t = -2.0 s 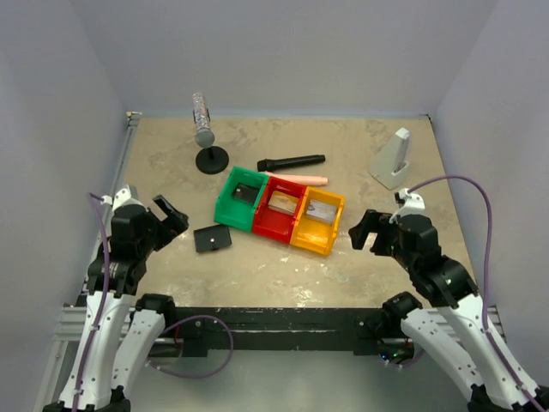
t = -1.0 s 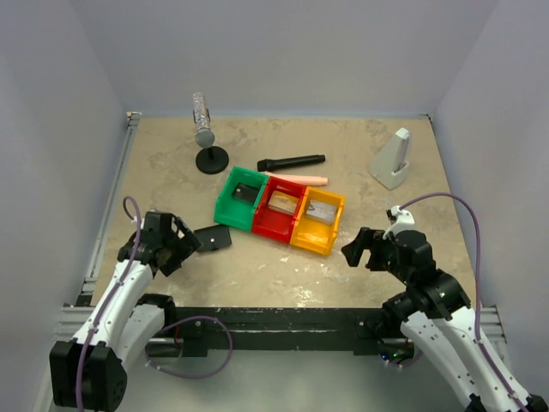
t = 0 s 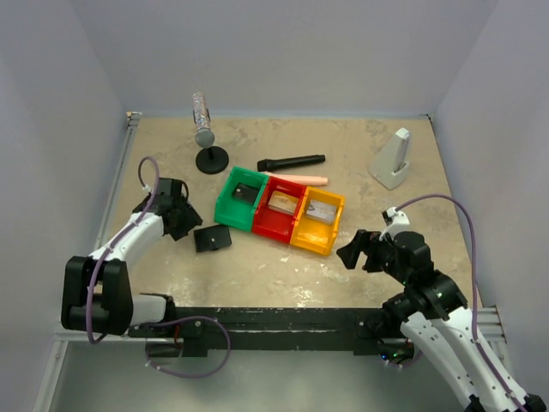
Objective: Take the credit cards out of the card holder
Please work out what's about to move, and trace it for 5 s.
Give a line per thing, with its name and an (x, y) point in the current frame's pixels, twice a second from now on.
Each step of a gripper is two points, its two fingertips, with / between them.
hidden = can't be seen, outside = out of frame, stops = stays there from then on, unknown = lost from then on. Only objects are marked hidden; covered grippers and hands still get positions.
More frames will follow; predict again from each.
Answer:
black card holder: (213, 238) (214, 239) (229, 247) (232, 248) (232, 248) (234, 250) (244, 255) (255, 266) (263, 271) stops
robot's left gripper: (187, 232)/(199, 224) (198, 229)/(204, 225) (207, 245)/(213, 242) (201, 252)/(213, 245) (212, 247)/(224, 242) (220, 248)/(226, 245) (231, 254)/(234, 253) (244, 269)/(248, 268) (250, 267)/(255, 265) (239, 266)/(245, 264) (244, 266)/(248, 265)
robot's right gripper: (338, 251)/(363, 250) (337, 253)/(361, 252) (335, 255)/(358, 254) (324, 266)/(348, 259) (298, 265)/(325, 250) (279, 260)/(306, 247) (268, 262)/(295, 251) (272, 271)/(299, 262) (274, 279)/(299, 275) (274, 285)/(290, 282) (267, 283)/(281, 282)

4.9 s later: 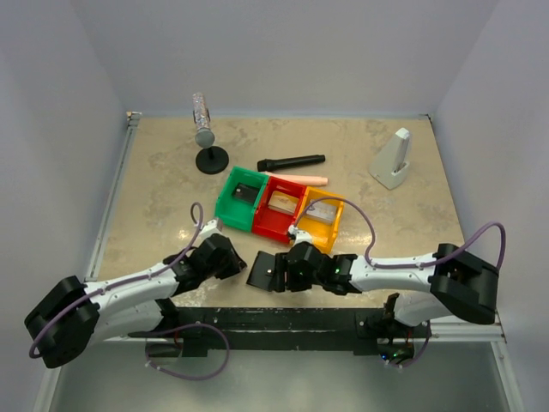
black card holder: (263, 270) (266, 271) (269, 272) (271, 273) (273, 274) (275, 273) (281, 269) (285, 268) (282, 275) stops
robot's left gripper: (240, 266)/(245, 265) (251, 269)/(254, 268) (254, 270)/(256, 269) (252, 272)/(254, 271) (255, 274)/(257, 273) (255, 275)/(257, 274) (246, 265)/(257, 263) (248, 250)/(264, 253) (265, 256)/(274, 265) (270, 262)/(276, 271) (273, 265)/(274, 271)
robot's right gripper: (270, 285)/(285, 284) (268, 280)/(281, 280) (274, 282)/(285, 282) (274, 286)/(283, 287) (277, 287)/(282, 287) (282, 285)/(282, 285) (288, 285)/(288, 285) (292, 282)/(292, 282) (292, 288)/(292, 288) stops

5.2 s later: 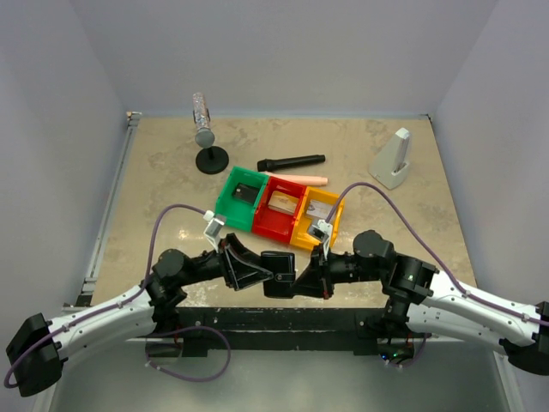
black card holder: (278, 275) (276, 276) (275, 264) (267, 247) (266, 240) (268, 242) (268, 245) (269, 246) stops
robot's left gripper: (272, 265)/(272, 274) (272, 269)/(272, 271) (271, 257)/(272, 259) (262, 241)/(265, 241) (260, 232)/(264, 232) (262, 236)/(266, 235) (264, 240)/(268, 239) (265, 241)/(269, 241) (264, 243)/(268, 242) (264, 243)/(267, 242) (266, 246)/(270, 246)
robot's right gripper: (289, 289)/(289, 289) (290, 289)/(290, 289) (302, 279)/(315, 257) (292, 220)/(330, 212) (281, 244)/(311, 228) (267, 248)/(289, 234) (270, 248)/(285, 240) (274, 245)/(285, 239) (274, 245)/(281, 241) (278, 245)/(280, 244) (285, 247)/(293, 243)

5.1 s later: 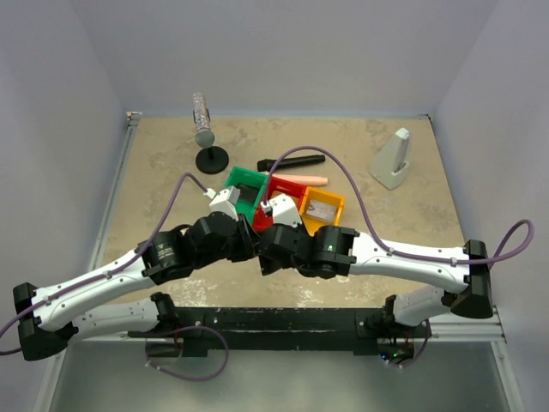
black card holder: (269, 251) (268, 249) (268, 249) (268, 251) (268, 252) (265, 246) (267, 244) (275, 251) (276, 252) (281, 253) (281, 255)
robot's right gripper: (284, 249)/(295, 243) (272, 252)/(288, 243) (267, 252)/(282, 243) (272, 251)/(283, 244) (272, 250)/(276, 248) (282, 257)/(301, 246) (282, 264)/(294, 247) (278, 270)/(282, 254) (277, 269)/(278, 267) (282, 270)/(282, 268) (281, 274)/(281, 271)

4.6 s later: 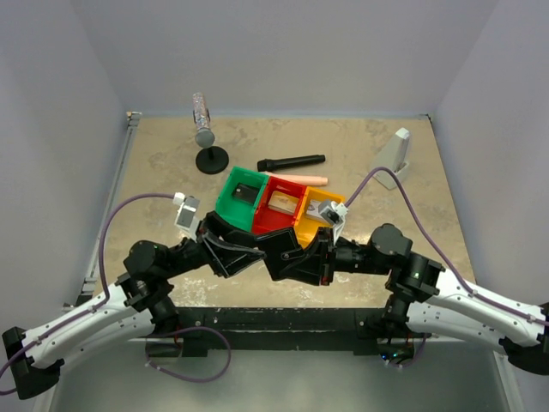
black card holder: (281, 253) (281, 255) (281, 257) (273, 246) (261, 243) (261, 245) (263, 248) stops
robot's left gripper: (266, 239)/(266, 252) (269, 242)/(269, 248) (269, 245)/(269, 248) (259, 214)/(261, 215) (249, 230)/(252, 230) (252, 233)/(255, 232) (253, 235)/(256, 234) (256, 238)/(258, 237) stops
robot's right gripper: (281, 271)/(281, 268) (281, 274)/(281, 271) (281, 275)/(281, 272) (290, 270)/(300, 249) (273, 243)/(296, 227) (267, 246)/(289, 232) (266, 249)/(286, 237) (267, 247)/(282, 239) (271, 246)/(277, 243) (275, 248)/(278, 246) (269, 248)/(286, 238)

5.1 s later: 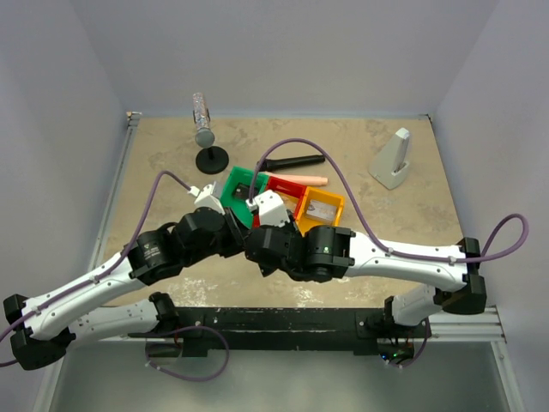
black card holder: (265, 250) (263, 249) (262, 249) (262, 248) (262, 246) (263, 245) (261, 246) (259, 246) (256, 246) stops
robot's left gripper: (257, 238)/(259, 237) (254, 239)/(257, 238) (253, 238)/(256, 237) (254, 237)/(257, 236) (253, 235)/(256, 234) (254, 233)/(257, 233) (253, 234)/(256, 234) (251, 235)/(254, 235) (248, 235)/(251, 234) stops
robot's right gripper: (266, 248)/(283, 238) (266, 247)/(282, 238) (271, 245)/(282, 239) (277, 244)/(292, 236) (264, 243)/(283, 235) (264, 239)/(282, 233) (264, 238)/(282, 232) (263, 238)/(276, 234) (262, 238)/(271, 235) (261, 238)/(267, 236) (262, 238)/(262, 238)

